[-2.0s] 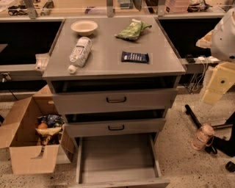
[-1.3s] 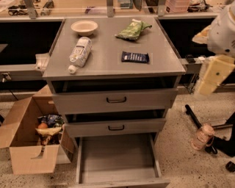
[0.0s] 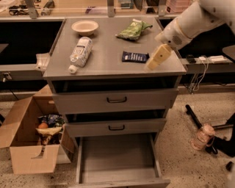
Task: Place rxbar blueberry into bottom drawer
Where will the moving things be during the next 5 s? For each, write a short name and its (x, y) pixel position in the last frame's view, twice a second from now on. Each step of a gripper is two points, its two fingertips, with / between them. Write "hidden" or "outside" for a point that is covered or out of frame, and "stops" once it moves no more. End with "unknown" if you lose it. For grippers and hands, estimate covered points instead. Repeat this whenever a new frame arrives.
dark blue rxbar blueberry bar: (135, 57) (135, 57) (135, 57) (135, 57) (135, 57) (135, 57) (135, 57) (135, 57) (136, 57) (131, 46) (123, 32)
robot gripper with yellow fingers: (148, 69)/(155, 39) (136, 67)/(145, 39) (135, 66)/(144, 39) (134, 65)/(143, 41) (133, 65)/(143, 43) (133, 65)/(143, 44) (132, 66)/(141, 47) (132, 63)/(140, 48) (133, 59)/(137, 50) (129, 49)/(132, 39) (120, 36)/(122, 24)

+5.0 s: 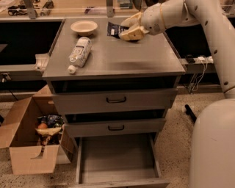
dark blue rxbar blueberry bar: (123, 32) (122, 35) (123, 47) (126, 62) (126, 80) (128, 100) (130, 124) (127, 144) (127, 149) (129, 156) (130, 160)
robot gripper with yellow fingers: (120, 36)/(122, 24) (119, 39)/(120, 27) (121, 52)/(120, 39) (124, 68)/(122, 53) (125, 86)/(123, 70) (127, 105)/(127, 91) (128, 129)/(130, 117) (125, 149)/(128, 138) (126, 154)/(129, 143) (127, 159)/(130, 150) (128, 163)/(131, 154)

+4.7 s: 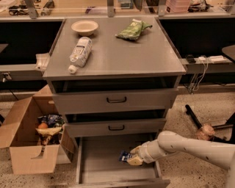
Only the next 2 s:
dark blue rxbar blueberry bar: (130, 158) (130, 161) stops
robot gripper with yellow fingers: (128, 161)/(131, 152) (128, 164)/(131, 156) (127, 165)/(131, 157) stops

